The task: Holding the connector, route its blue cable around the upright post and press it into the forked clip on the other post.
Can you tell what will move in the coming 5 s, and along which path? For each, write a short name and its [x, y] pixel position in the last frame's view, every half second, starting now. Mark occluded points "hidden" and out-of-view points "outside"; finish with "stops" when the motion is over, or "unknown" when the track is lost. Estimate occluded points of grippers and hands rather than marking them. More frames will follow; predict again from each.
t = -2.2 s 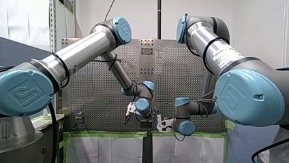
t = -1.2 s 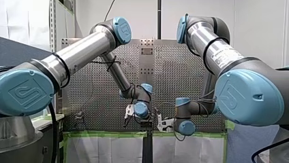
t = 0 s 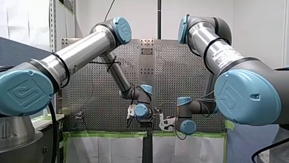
thin blue cable with connector: [160, 119] [161, 119] [161, 118] [162, 118] [163, 117] stops
robot's right gripper: [170, 121] [172, 120] [172, 117] [176, 116] [180, 114] [183, 112] stops

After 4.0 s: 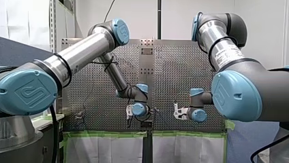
robot's left gripper: [148, 110] [147, 113] [147, 113] [146, 110] [148, 105] [147, 102] [146, 103] [147, 105] [146, 105] [145, 109] [143, 116]
robot's right gripper: [185, 111] [184, 111] [185, 111] [185, 111] [186, 108] [185, 104] [185, 104] [185, 104] [185, 104] [184, 105] [183, 107]

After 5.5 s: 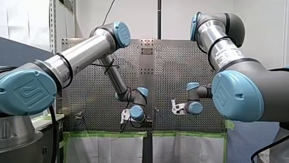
robot's left gripper: [142, 119] [146, 112] [148, 113] [150, 114] [149, 114] [149, 114] [148, 114] [147, 114] [147, 114] [147, 113] [148, 118]
robot's right gripper: [183, 107] [182, 108] [182, 108] [182, 108] [180, 108] [180, 109] [178, 110] [176, 111] [175, 109] [175, 113] [176, 115]

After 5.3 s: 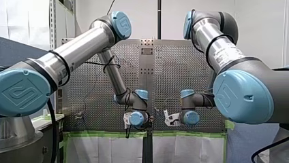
robot's left gripper: [147, 116] [146, 116] [147, 117] [147, 118] [147, 117] [147, 117] [148, 116] [150, 113] [150, 112] [151, 111] [149, 114]

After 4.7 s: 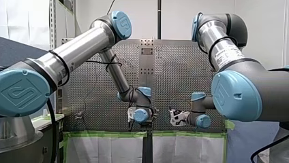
robot's right gripper: [174, 114] [177, 113] [179, 111] [180, 110] [181, 109] [181, 114] [182, 115] [183, 112] [183, 111] [184, 110] [185, 110]

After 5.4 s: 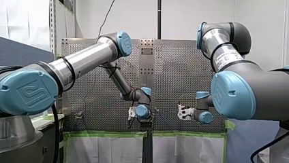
robot's left gripper: [148, 114] [151, 114] [152, 110] [153, 114] [155, 114] [155, 114] [156, 113] [156, 113] [159, 110] [166, 101] [159, 90]

